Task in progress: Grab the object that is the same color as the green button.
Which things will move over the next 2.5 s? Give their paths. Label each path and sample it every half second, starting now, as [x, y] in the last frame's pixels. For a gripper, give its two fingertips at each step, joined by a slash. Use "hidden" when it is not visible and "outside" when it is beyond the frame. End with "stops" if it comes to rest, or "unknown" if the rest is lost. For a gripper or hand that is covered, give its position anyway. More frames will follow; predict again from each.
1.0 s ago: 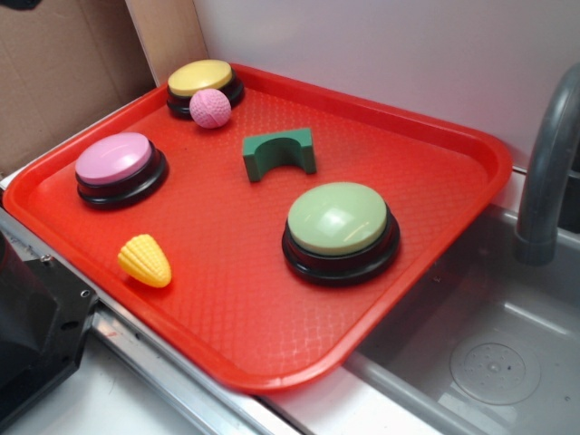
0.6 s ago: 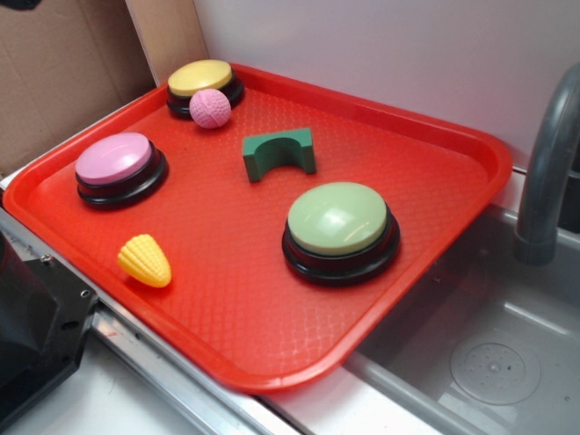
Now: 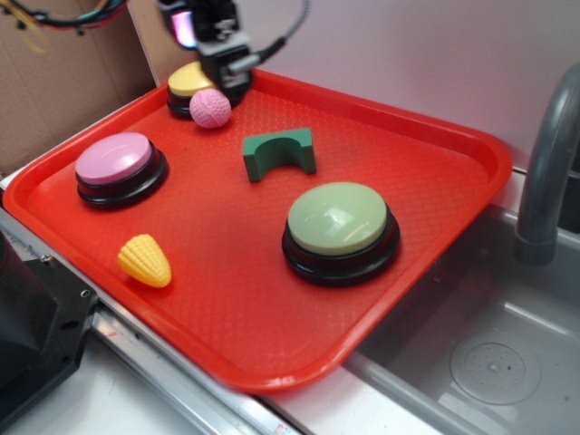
green arch block: [279, 153] [279, 153] [279, 154] [278, 156] [277, 164] [237, 82]
robot's right gripper: [198, 49]/[234, 84] [281, 55]/[311, 92] [257, 119]/[281, 152] [259, 150]/[277, 185] [268, 160]/[279, 180] [206, 70]/[223, 84]

